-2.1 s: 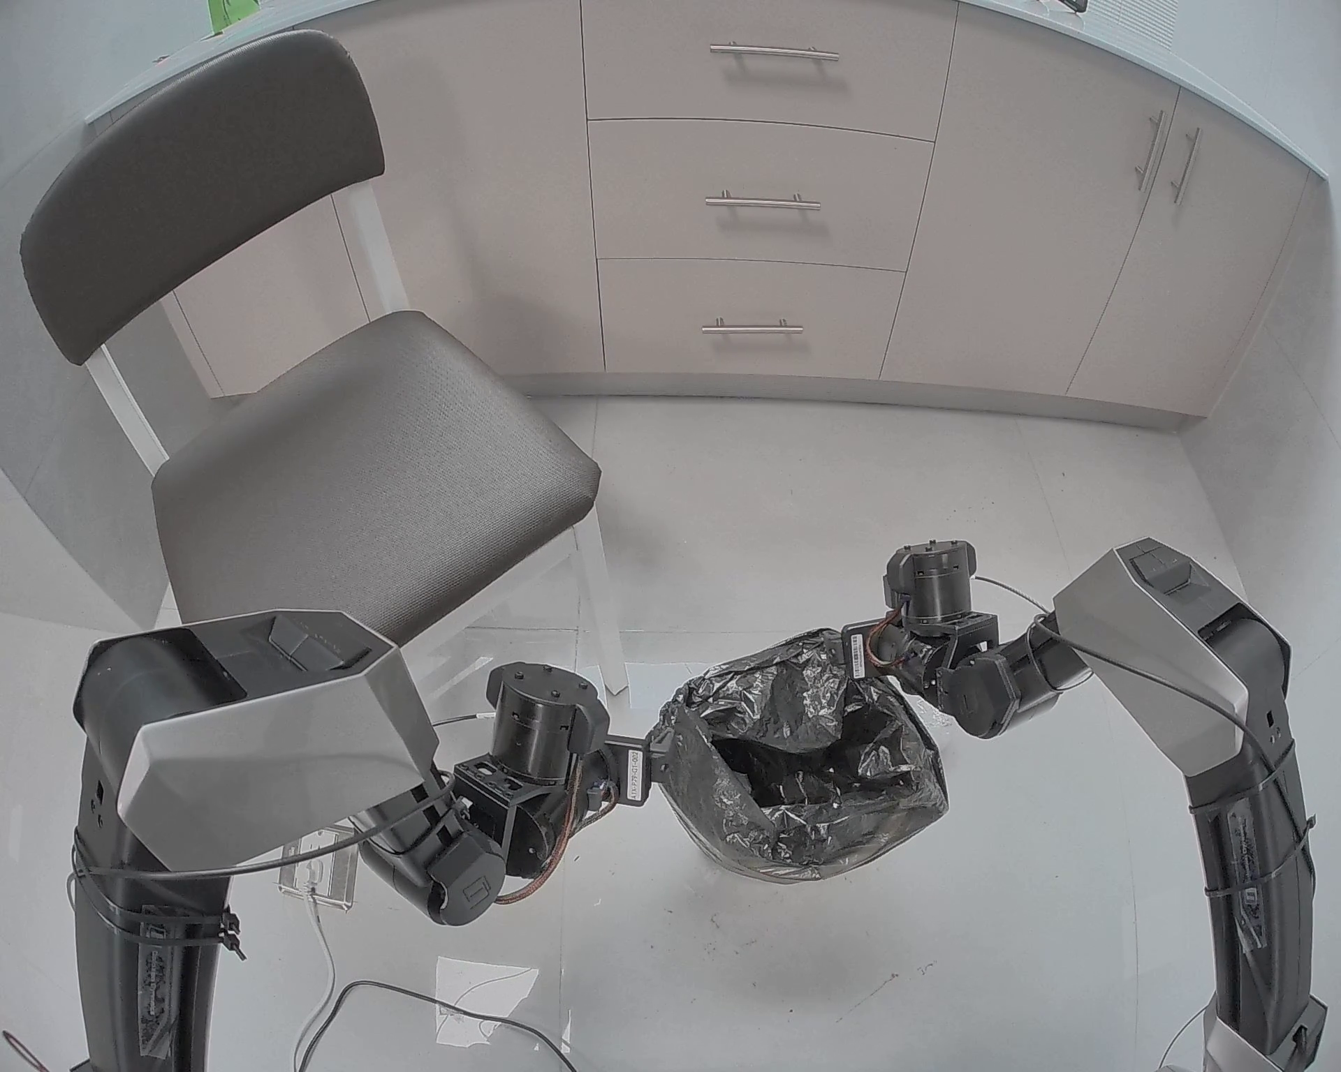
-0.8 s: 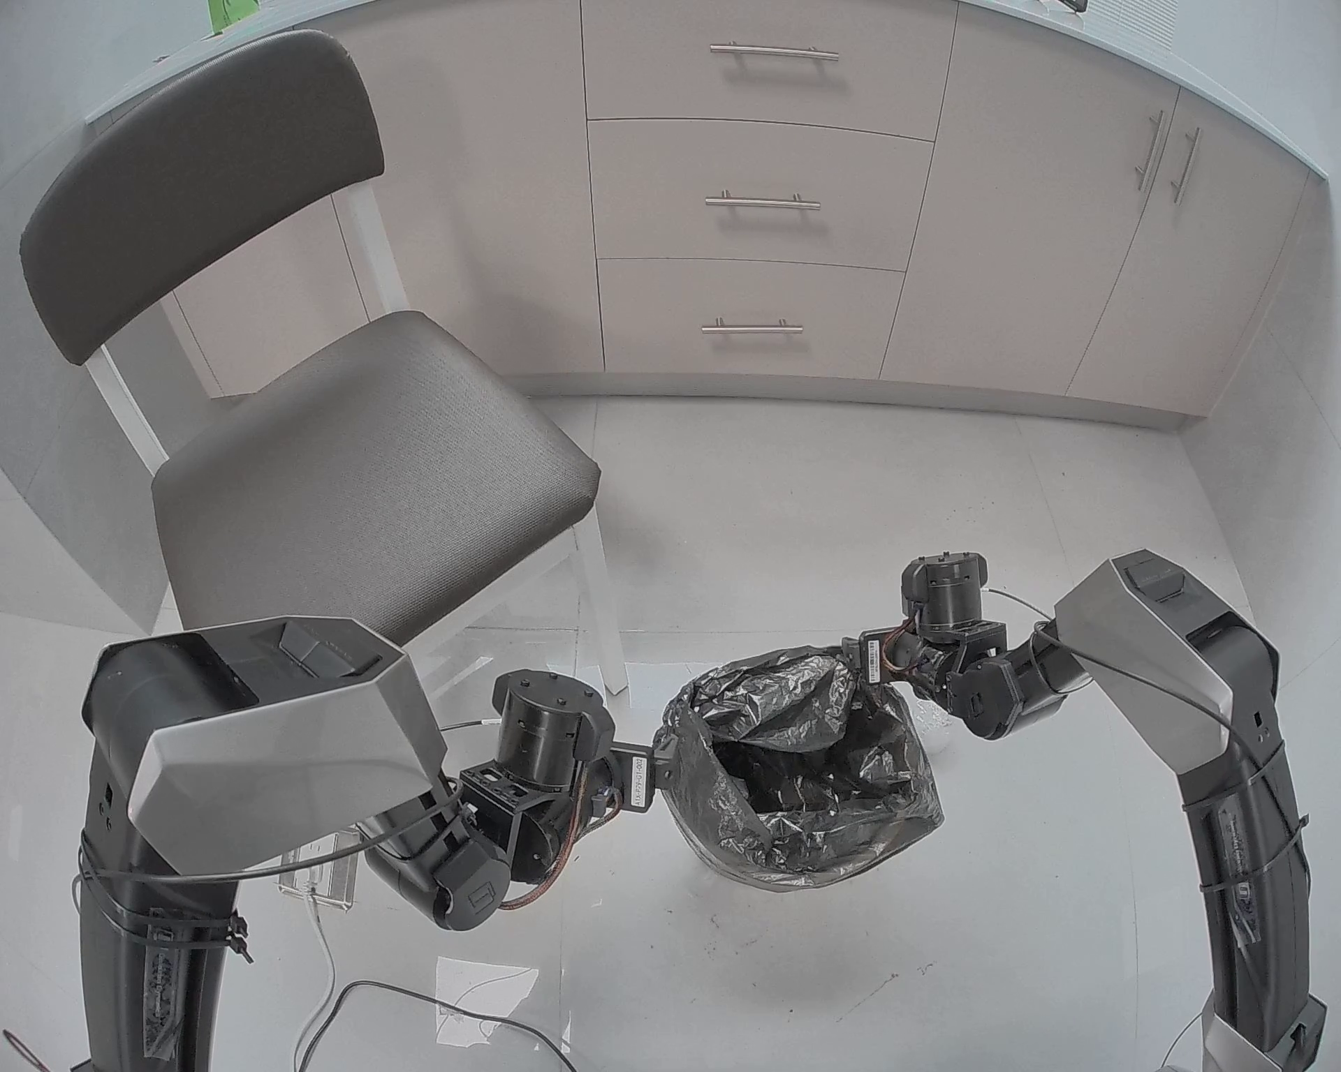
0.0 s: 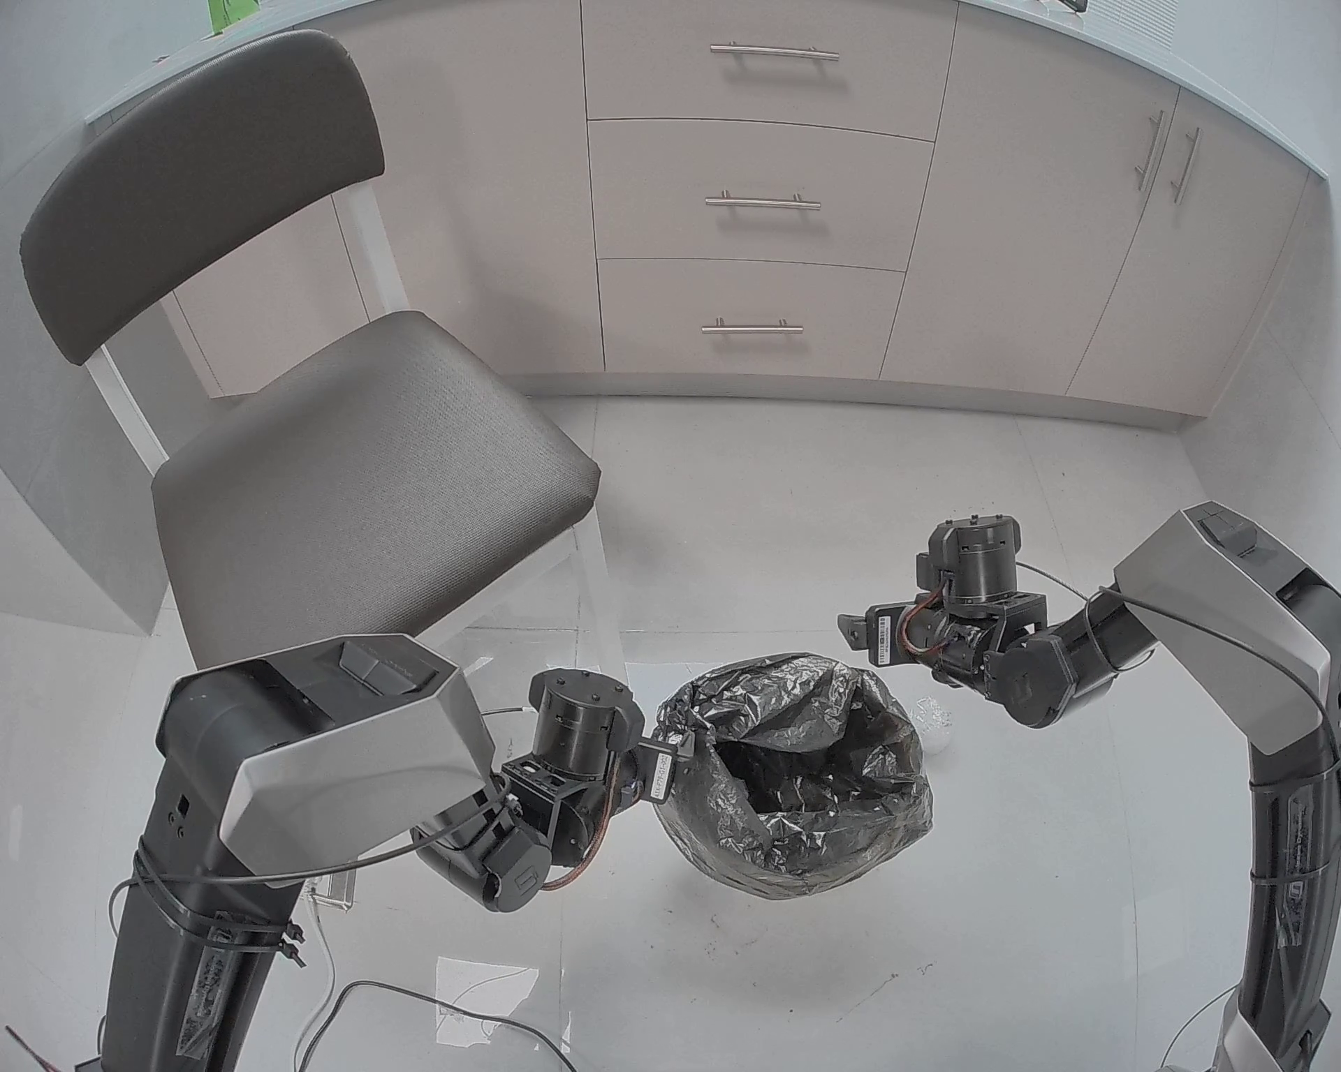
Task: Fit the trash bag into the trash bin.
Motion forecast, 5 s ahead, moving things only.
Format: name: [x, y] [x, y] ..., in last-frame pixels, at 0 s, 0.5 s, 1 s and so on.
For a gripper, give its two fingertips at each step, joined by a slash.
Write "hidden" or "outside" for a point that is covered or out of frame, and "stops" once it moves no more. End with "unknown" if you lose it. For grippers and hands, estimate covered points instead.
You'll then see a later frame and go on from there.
robot's left gripper: [587, 716]/[684, 741] [589, 721]/[681, 751] [593, 723]/[685, 753] [598, 720]/[705, 745] [522, 660]/[656, 685] [184, 626]/[297, 635] [26, 747]/[110, 753] [32, 833]/[113, 840] [38, 850]/[119, 860] [42, 859]/[123, 871] [54, 871]/[136, 888]
robot's right gripper: [849, 620]/[936, 610] [855, 622]/[942, 614] [856, 624]/[943, 616] [869, 630]/[957, 624] [935, 605]/[1017, 605] [947, 597]/[1024, 599] [945, 590]/[1017, 593] [931, 628]/[1000, 627] [935, 707]/[1002, 705] [923, 755]/[990, 750] [923, 791]/[991, 782]

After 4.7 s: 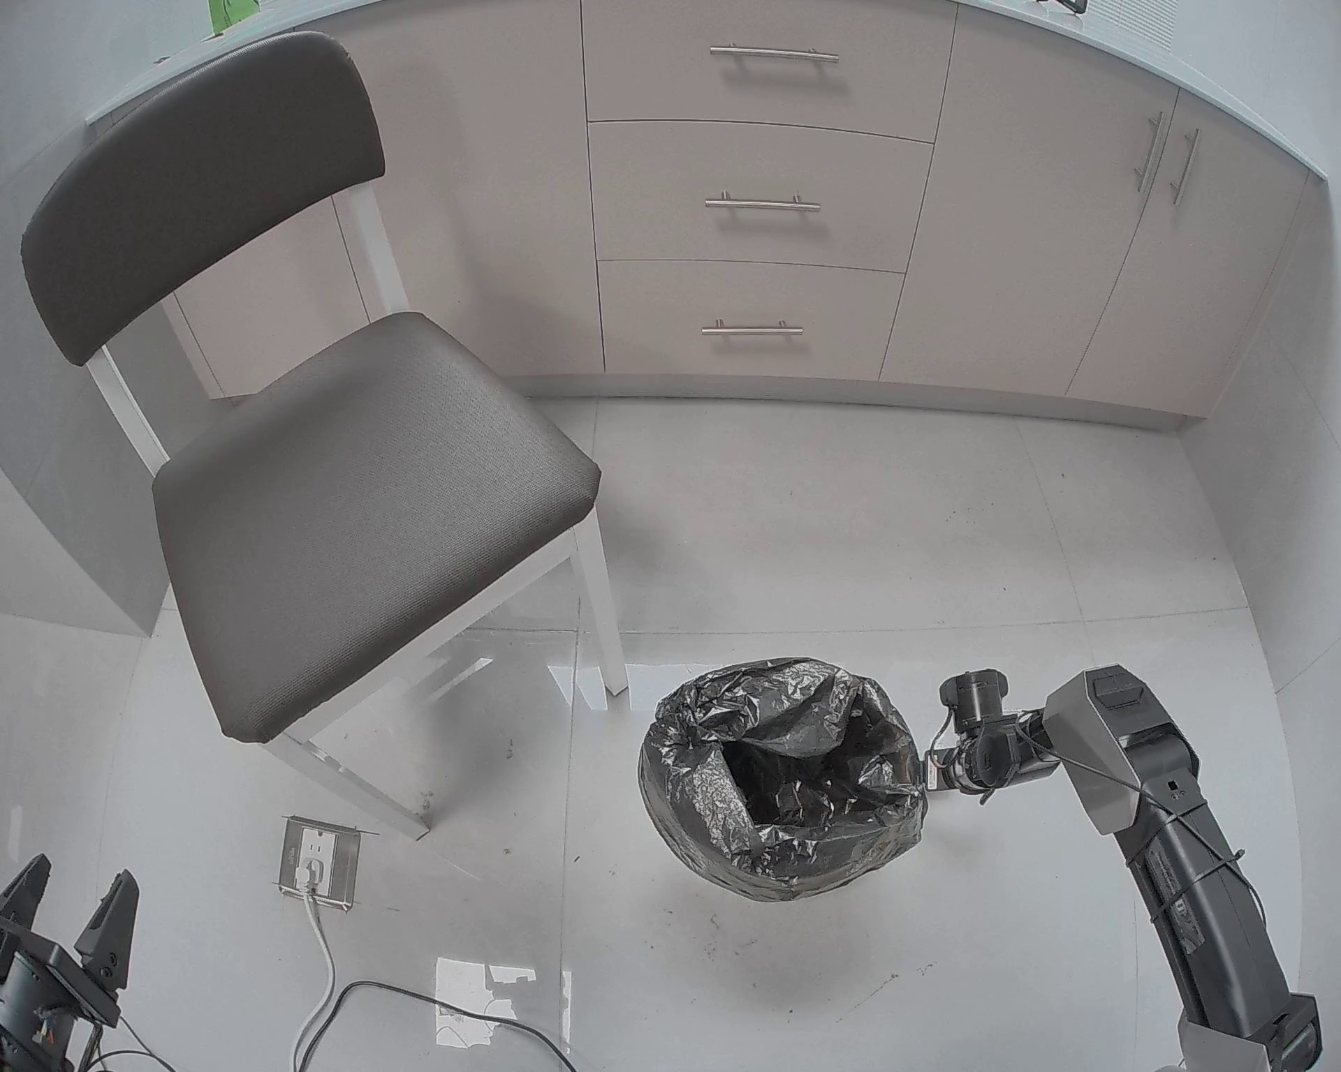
white crumpled paper ball: [928, 726] hidden hidden hidden hidden hidden hidden [951, 706] [964, 641] [951, 567] [879, 581]
robot's left gripper: [48, 865]/[130, 880] [57, 873]/[139, 892] [53, 874]/[135, 895] [52, 875]/[133, 898] [57, 882]/[140, 904] [58, 883]/[141, 906] [57, 884]/[140, 907] [54, 884]/[136, 908] [22, 876]/[116, 911] [30, 881]/[126, 921] [34, 884]/[127, 926]
robot's right gripper: [925, 774]/[992, 768] [919, 792]/[987, 783] [905, 774]/[973, 765] [905, 751]/[973, 739] [904, 762]/[971, 748] [911, 764]/[970, 752] [936, 758]/[947, 756] [948, 719]/[960, 716] [977, 631]/[990, 628] [950, 566]/[965, 562] [883, 573]/[899, 566]

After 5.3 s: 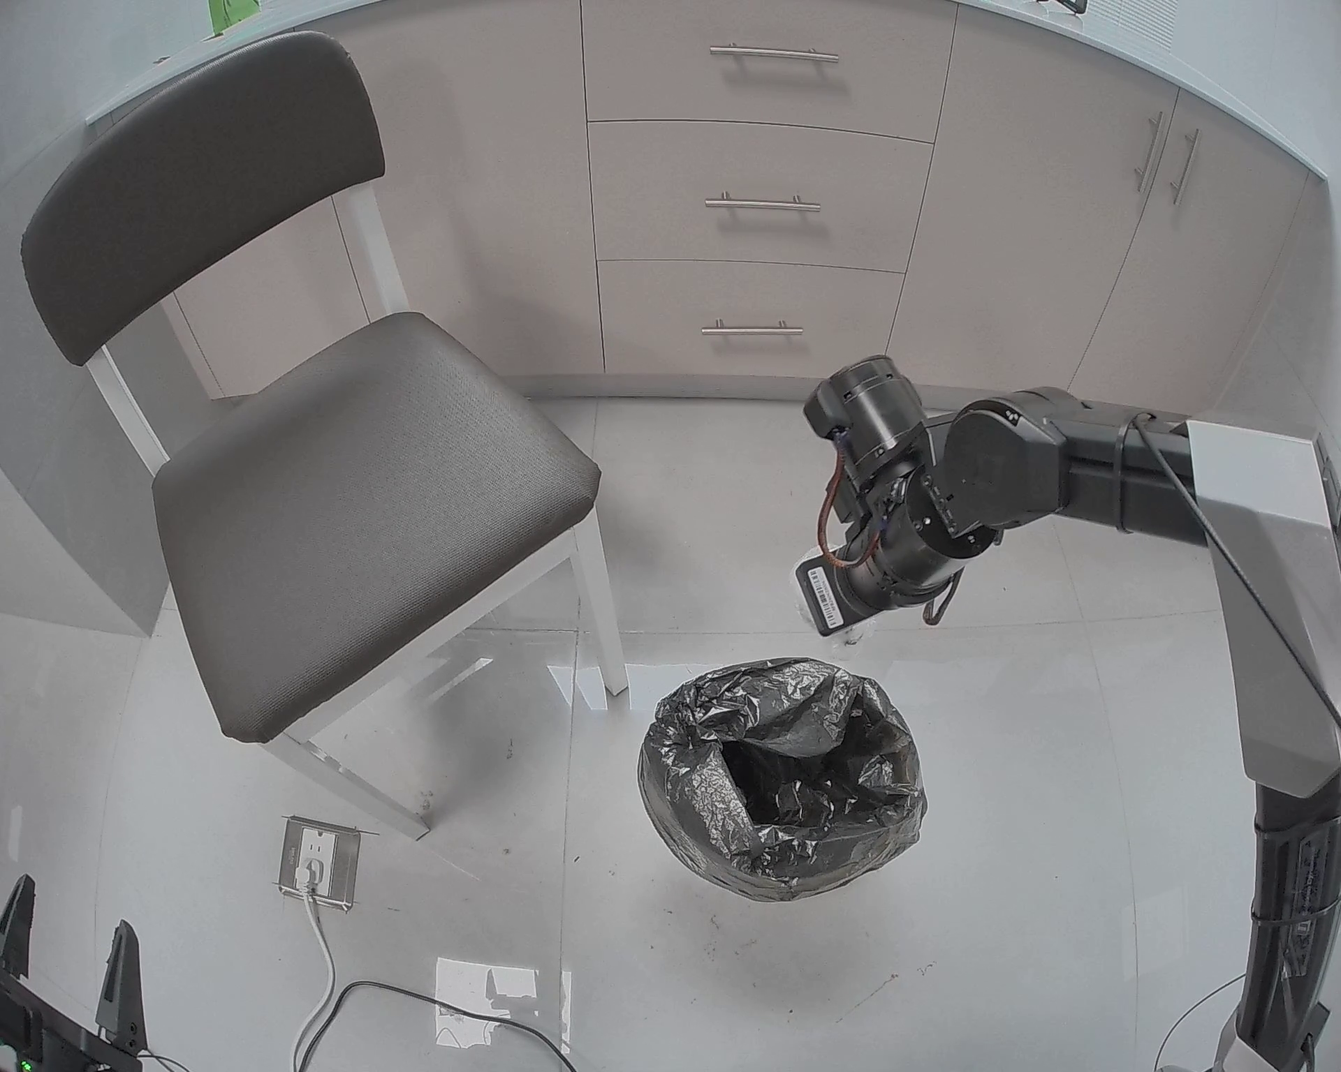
white crumpled paper ball: [834, 601] [806, 700] hidden hidden hidden hidden hidden hidden hidden hidden hidden
robot's left gripper: [33, 884]/[127, 926] [33, 884]/[126, 926] [33, 884]/[126, 926] [33, 884]/[126, 926] [33, 884]/[126, 926] [33, 884]/[126, 926] [33, 884]/[126, 926] [33, 884]/[125, 925] [44, 887]/[137, 934] [38, 892]/[130, 930] [58, 897]/[156, 951]
robot's right gripper: [838, 606]/[855, 599] [796, 690]/[812, 682] [781, 739]/[797, 731] [745, 764]/[827, 722] [733, 769]/[826, 721] [751, 745]/[845, 696] [818, 663]/[920, 616] [966, 578]/[1072, 516] [1317, 532]/outside outside outside

